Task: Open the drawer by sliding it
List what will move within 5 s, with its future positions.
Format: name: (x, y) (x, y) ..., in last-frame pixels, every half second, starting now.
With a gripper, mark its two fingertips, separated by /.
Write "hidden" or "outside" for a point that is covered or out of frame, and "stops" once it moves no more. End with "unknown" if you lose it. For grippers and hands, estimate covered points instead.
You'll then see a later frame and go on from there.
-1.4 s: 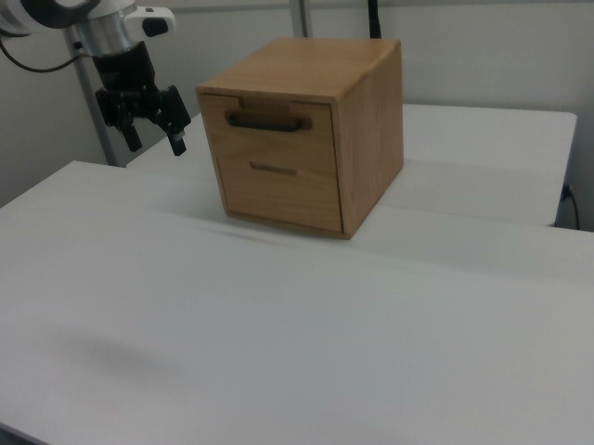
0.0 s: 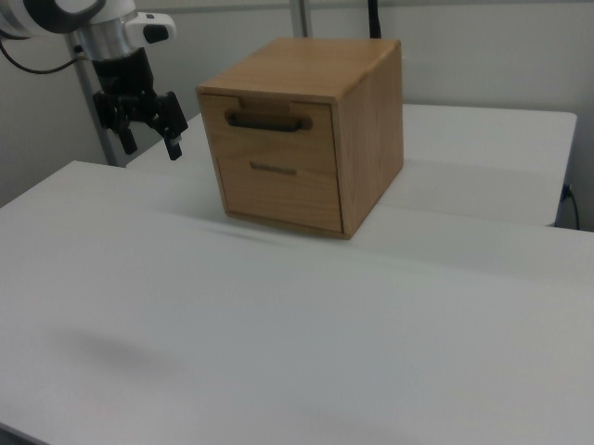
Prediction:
wooden drawer with black handle: (273, 131) (273, 131) (273, 131) (273, 131) (273, 131) (273, 131) (267, 137) (249, 156) (243, 161) (238, 166) (235, 169)
gripper: (177, 158)/(137, 153) (193, 133)/(173, 110) (220, 134)/(220, 98) (250, 127)/(252, 107) (263, 134)/(265, 115) (264, 132)/(265, 124) (257, 137)/(258, 130) (226, 163)/(226, 156) (199, 186)/(200, 179) (178, 180)/(177, 158) (152, 159)/(144, 134)

